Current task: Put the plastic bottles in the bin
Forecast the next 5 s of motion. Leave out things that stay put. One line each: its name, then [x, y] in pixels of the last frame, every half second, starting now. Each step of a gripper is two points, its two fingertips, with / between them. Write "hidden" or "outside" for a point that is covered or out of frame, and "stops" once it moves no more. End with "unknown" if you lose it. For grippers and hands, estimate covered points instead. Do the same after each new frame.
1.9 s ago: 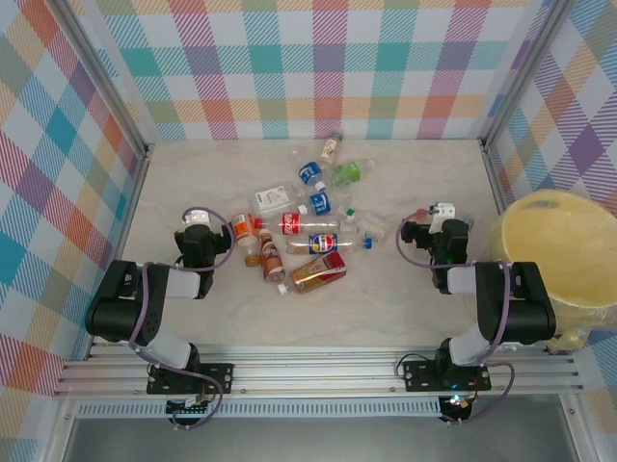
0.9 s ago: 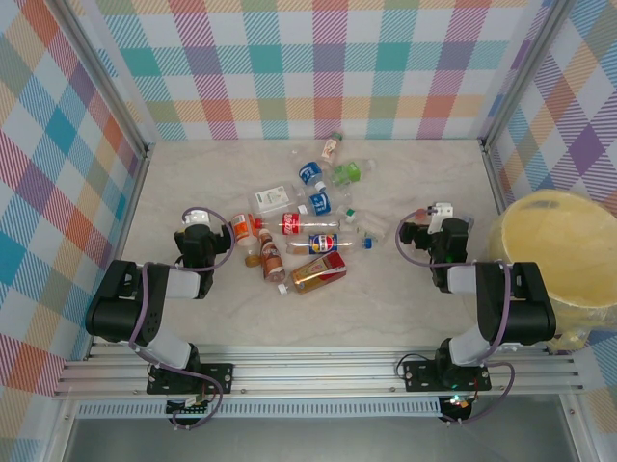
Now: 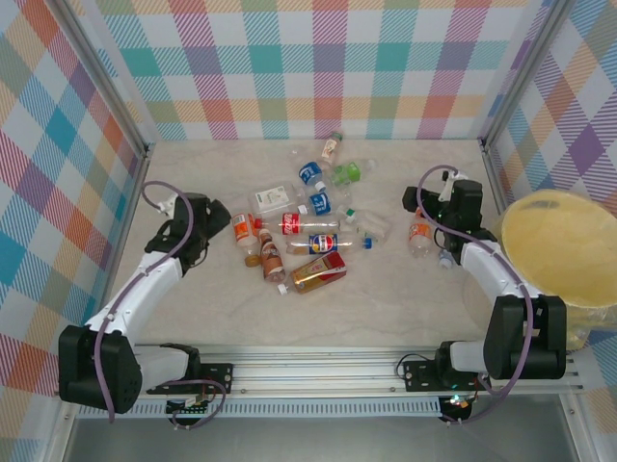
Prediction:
orange-label bottle with gold cap: [246, 237] [246, 237] [248, 237] [248, 237] hidden hidden [339, 193] [351, 195] [388, 191] [468, 185] [548, 179]
robot's left gripper: [189, 233]/[217, 212] [233, 259]/[260, 246] [242, 261]/[262, 253] [242, 258]/[259, 253] [240, 249]/[252, 246] [298, 220]/[308, 219] [341, 218]/[346, 219] [347, 221]/[352, 222] [336, 218]/[351, 221] [292, 199]/[321, 198] [295, 198]/[324, 195]
robot's right gripper: [411, 192]/[441, 199] [401, 192]/[428, 203] [401, 196]/[428, 207] [399, 197]/[426, 208] [394, 196]/[421, 206] [370, 186]/[391, 193] [342, 178]/[359, 184] [341, 175]/[351, 180] [364, 165]/[379, 168] [450, 129]/[479, 129] [537, 158]/[567, 164]

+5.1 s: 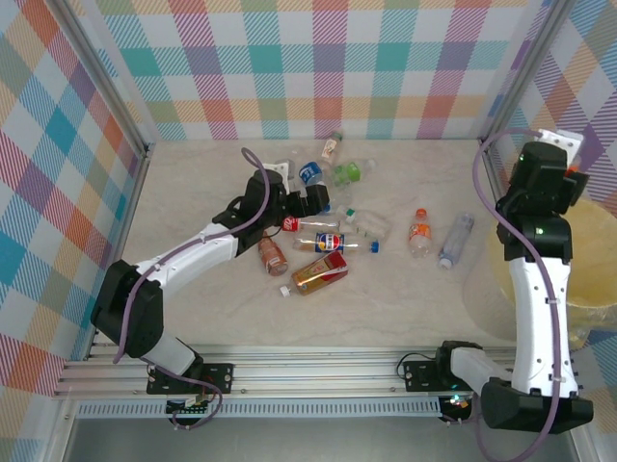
orange-label bottle with orange cap: [419, 234] [419, 234] [419, 234] [419, 234] [419, 234] [419, 234] [419, 234] [417, 233] [413, 232] [413, 223] [441, 192]
robot's left gripper: [295, 196]/[325, 193] [294, 202]/[324, 198] [283, 200]/[314, 195] [278, 200]/[310, 194] [273, 205]/[305, 197] [266, 211]/[297, 201] [261, 215]/[293, 204] [260, 217]/[292, 206] stops
robot's right gripper: [546, 165]/[575, 174] [535, 197]/[560, 208] [526, 186]/[549, 197] [521, 187]/[557, 207] [458, 158]/[495, 170] [392, 173]/[425, 181] [393, 203]/[423, 211] [404, 216]/[432, 225] [399, 228]/[423, 236] [404, 225]/[421, 231] [411, 181]/[428, 186]

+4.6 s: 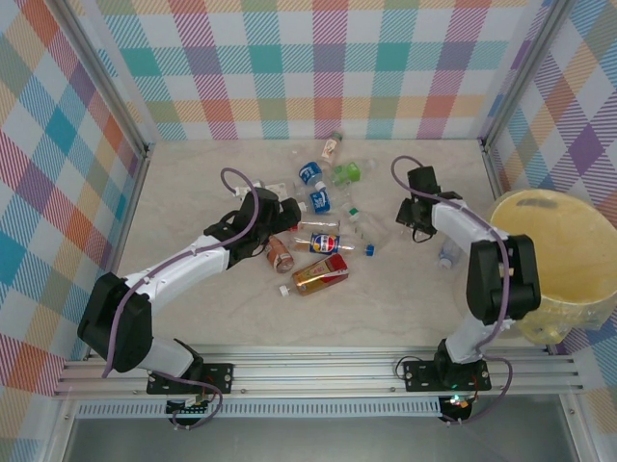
orange-label bottle with orange cap: [414, 220] [448, 185] [483, 149] [560, 190] [566, 222] hidden hidden hidden hidden hidden hidden
robot's left gripper: [260, 219]/[291, 208] [260, 220]/[292, 209] [263, 223]/[294, 212] [273, 213]/[303, 201] [278, 211]/[308, 200] [277, 212]/[308, 201] [277, 212]/[308, 201] [276, 215]/[306, 204] [274, 219]/[304, 210] [272, 217]/[302, 210] [266, 223]/[297, 216]
robot's right gripper: [406, 217]/[422, 223] [415, 171]/[432, 175] [466, 137]/[489, 141] [556, 180]/[578, 191] [567, 216]/[587, 234] [559, 215]/[589, 244] [541, 196]/[575, 229] [474, 153]/[506, 175] [401, 160]/[436, 172] [407, 193]/[439, 207] [421, 215]/[449, 232]

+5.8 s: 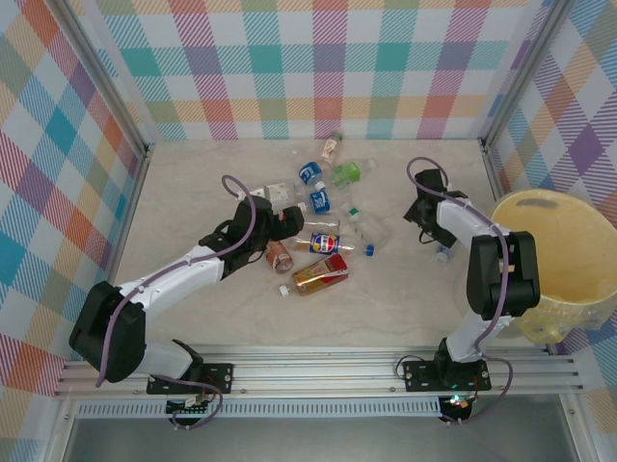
clear bluish water bottle: [452, 234] [444, 230] [435, 226] [427, 221] [424, 201] [432, 166] [493, 175] [564, 217] [574, 241] [577, 254] hidden
robot's left gripper: [264, 221]/[295, 214] [265, 225]/[296, 217] [264, 227]/[295, 218] [263, 227]/[294, 218] [263, 227]/[294, 218] [265, 223]/[295, 213] [267, 217]/[297, 207] [271, 211]/[301, 201] [278, 205]/[307, 195] stops
robot's right gripper: [418, 219]/[445, 236] [413, 203]/[442, 220] [407, 217]/[431, 231] [416, 219]/[432, 230] [414, 196]/[427, 204] [419, 158]/[433, 164] [481, 165]/[498, 173] [553, 204]/[573, 218] [568, 239]/[589, 255] [572, 243]/[599, 266] [551, 218]/[594, 248]

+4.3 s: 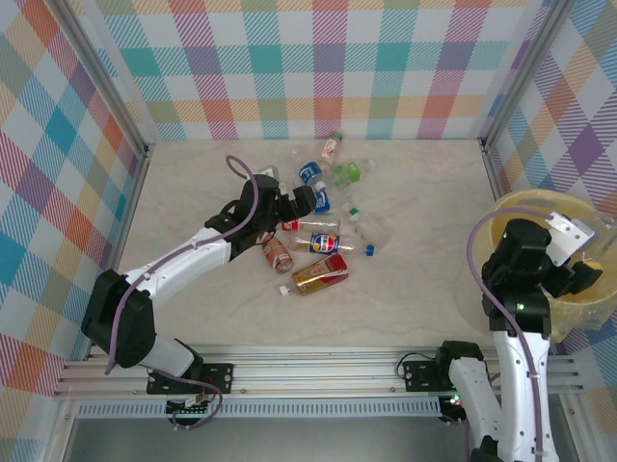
brown coffee bottle: [277, 252] [277, 252] [277, 252] [277, 252] [277, 252] [277, 250] [269, 200] [295, 189] [320, 178] [331, 173] [345, 178]
robot's left gripper: [279, 205]/[308, 195] [279, 206]/[308, 195] [265, 219]/[295, 206] [254, 253]/[283, 236] [268, 264]/[293, 251] [275, 261]/[291, 254] [267, 221]/[284, 219] [316, 188]/[326, 192] [331, 191]/[337, 197] [330, 191]/[339, 198] [320, 191]/[338, 199]
robot's right gripper: [573, 244]/[596, 264] [569, 240]/[604, 269] [475, 173]/[517, 188] [389, 172]/[416, 178] [377, 186]/[403, 192] [374, 188]/[401, 195] [358, 180]/[380, 188] [341, 152]/[354, 157] [323, 159]/[331, 164] [325, 153]/[329, 156] [336, 157]/[343, 161]

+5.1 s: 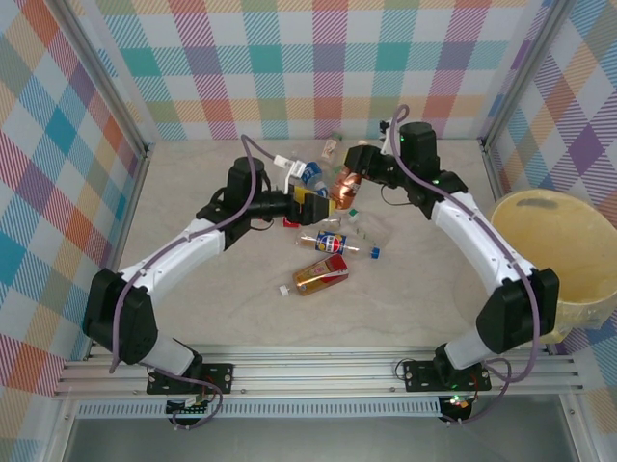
brown coffee bottle: [349, 179] hidden hidden hidden hidden hidden [543, 280] stops
red and gold tea bottle: [318, 275] [318, 275] [318, 275] [318, 275] [318, 275] [318, 275] [318, 275] [315, 263] [311, 241] [306, 220] [312, 200]
robot's left gripper: [317, 197]/[334, 205] [281, 193]/[309, 190] [264, 208]/[293, 197] [257, 224]/[285, 207] [254, 233]/[282, 215] [263, 234]/[295, 228] [287, 259]/[317, 270] [291, 270]/[313, 293] [295, 271]/[311, 286] [293, 237]/[311, 245] [300, 203]/[319, 211]
robot's right gripper: [345, 157]/[354, 161] [456, 135]/[474, 138] [555, 159]/[575, 167] [544, 208]/[575, 219] [526, 203]/[574, 223] [498, 184]/[542, 205] [432, 169]/[461, 175] [422, 166]/[448, 171] [408, 169]/[432, 172] [365, 176]/[386, 183] [320, 171]/[339, 179]

